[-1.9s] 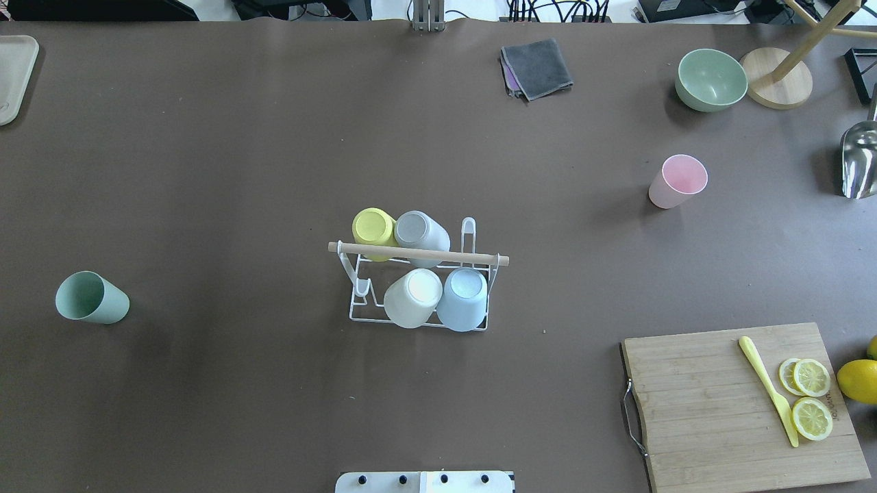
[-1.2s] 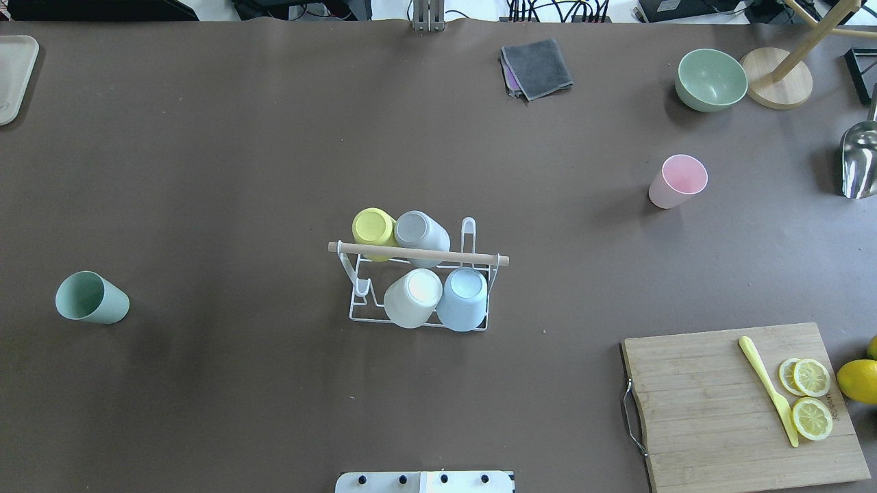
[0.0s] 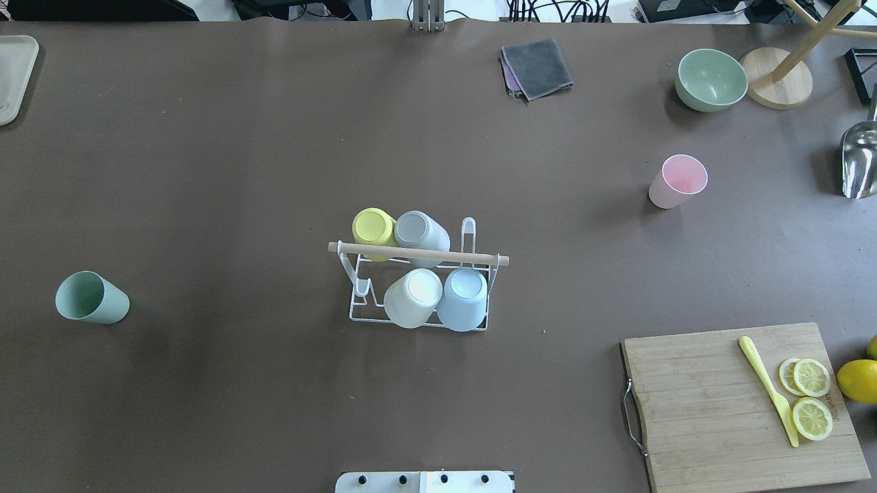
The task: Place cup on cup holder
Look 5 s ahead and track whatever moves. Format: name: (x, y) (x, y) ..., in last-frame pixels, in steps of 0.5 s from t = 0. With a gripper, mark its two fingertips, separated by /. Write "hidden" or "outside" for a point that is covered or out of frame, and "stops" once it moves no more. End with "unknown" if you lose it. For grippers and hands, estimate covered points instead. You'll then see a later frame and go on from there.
robot's left gripper: outside outside outside outside outside outside outside outside outside/(26, 209) (12, 199)/(60, 229) (77, 237)/(119, 262)
robot's right gripper: outside outside outside outside outside outside outside (850, 141)/outside (798, 103)/(851, 96) (720, 100)/(768, 93) (671, 103)/(716, 96)

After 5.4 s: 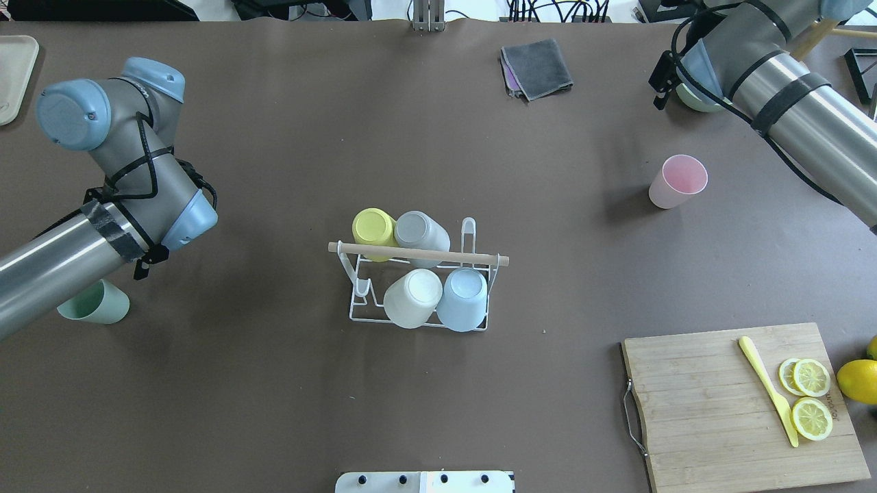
robot's left gripper: (96, 250)/(137, 276) (91, 258)/(129, 289) (82, 268)/(120, 300) (78, 289)/(116, 322) (64, 284)/(99, 321) (60, 284)/(94, 321) (63, 291)/(94, 325) (63, 294)/(89, 323) (53, 266)/(78, 293) (52, 219)/(76, 248) (64, 206)/(88, 239)
robot's right gripper: (658, 106)/(700, 96) (634, 122)/(676, 111) (642, 143)/(683, 130) (645, 159)/(685, 143) (641, 165)/(680, 148) (634, 170)/(672, 152) (639, 176)/(676, 157) (640, 177)/(676, 158) (641, 182)/(677, 161) (639, 187)/(675, 166) (644, 192)/(680, 170)

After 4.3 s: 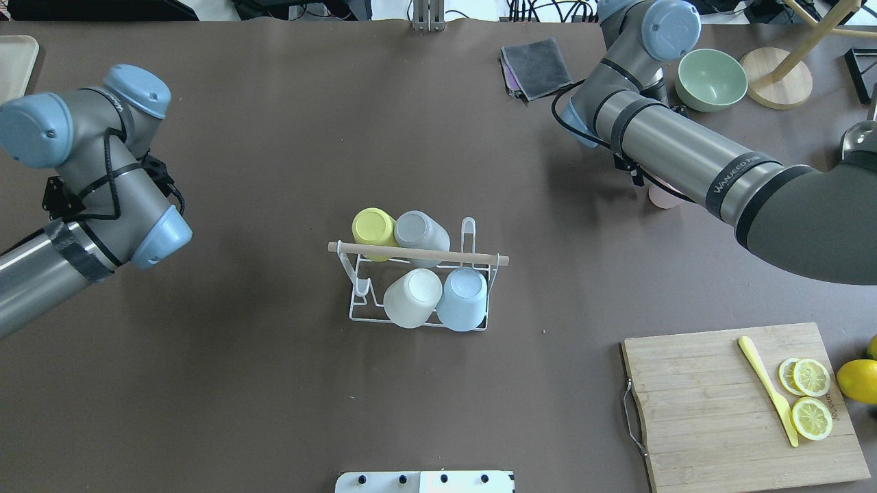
mint green cup: hidden hidden (133, 215) (180, 228) (239, 244) (283, 275) (300, 282) (337, 274) (346, 257) (352, 256) (356, 261)
pink cup: (678, 181) (678, 181) (678, 181) (678, 181) (678, 181) (678, 181) (678, 181) hidden (658, 100) (646, 95) (627, 95)
robot's left gripper: (52, 239)/(77, 266) (49, 206)/(70, 239) (109, 207)/(135, 236) (174, 186)/(200, 218) (249, 221)/(277, 256) (285, 255)/(319, 291) (308, 263)/(346, 294) (332, 257)/(370, 287) (340, 238)/(378, 266) (347, 239)/(385, 266) (351, 245)/(388, 270)
robot's right gripper: (640, 184)/(676, 164) (642, 190)/(678, 168) (646, 193)/(682, 172) (649, 195)/(685, 174) (649, 198)/(684, 177) (655, 200)/(680, 184) (651, 186)/(677, 171) (649, 140)/(676, 125) (645, 116)/(670, 100) (624, 110)/(651, 94) (593, 93)/(621, 77)

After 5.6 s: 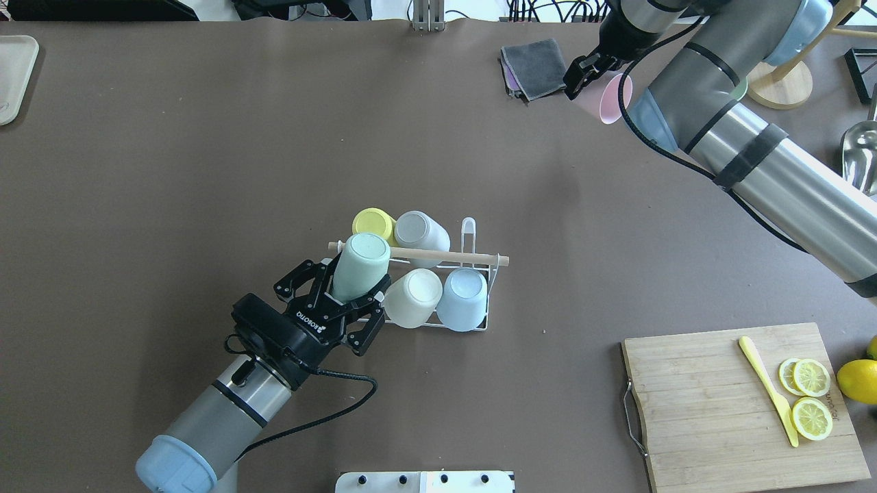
mint green cup: (362, 267) (362, 272) (363, 280) (365, 287) stops
pink cup: (603, 95) (570, 95) (546, 93) (531, 99) (515, 112) (500, 138) (480, 158) (468, 172) (459, 186) (452, 205) (454, 211)
robot's left gripper: (355, 252)/(391, 276) (356, 255)/(392, 279) (346, 259)/(394, 290) (341, 259)/(392, 291) (304, 247)/(357, 283) (268, 215)/(320, 255) (214, 149)/(259, 192) (115, 127)/(162, 161) outside/(28, 145) outside outside
robot's right gripper: (570, 93)/(597, 79) (538, 102)/(565, 88) (515, 84)/(540, 68) (502, 95)/(524, 76) (494, 111)/(510, 86) (484, 136)/(495, 107) (464, 159)/(476, 130) (449, 169)/(462, 141) (437, 191)/(449, 163) (435, 206)/(445, 176) (437, 210)/(446, 180)

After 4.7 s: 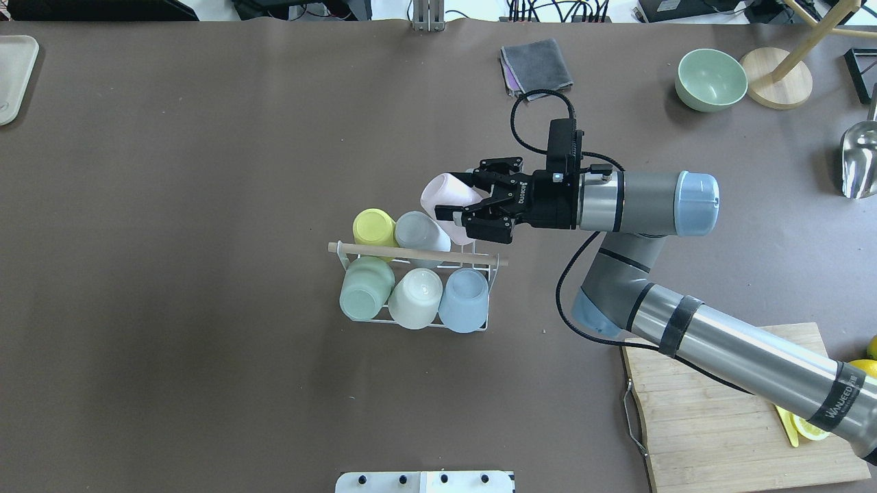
pink cup: (452, 208) (455, 212) (456, 215) (459, 216) (461, 216) (462, 217) (465, 230) (470, 238) stops
robot's right gripper: (435, 208)/(445, 178) (439, 211)/(447, 181) (442, 217)/(449, 185) (444, 218)/(451, 187) (445, 218)/(452, 187) (446, 218)/(453, 187) (450, 223)/(459, 180) (456, 216)/(465, 170) (482, 147)/(498, 107) (508, 79)/(539, 52) (556, 79)/(598, 62)

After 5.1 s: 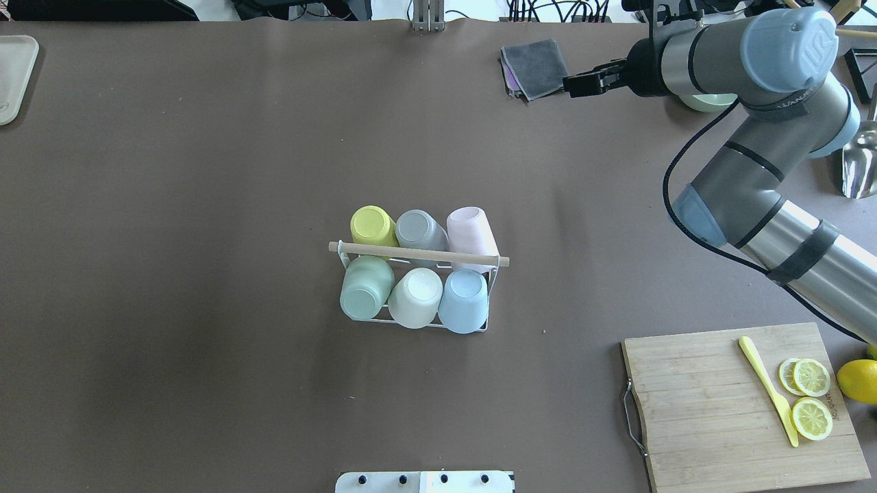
robot's right gripper: (564, 82)/(608, 66) (617, 119)/(662, 108) (699, 160)/(751, 153) (808, 188)/(867, 178) outside outside outside stops

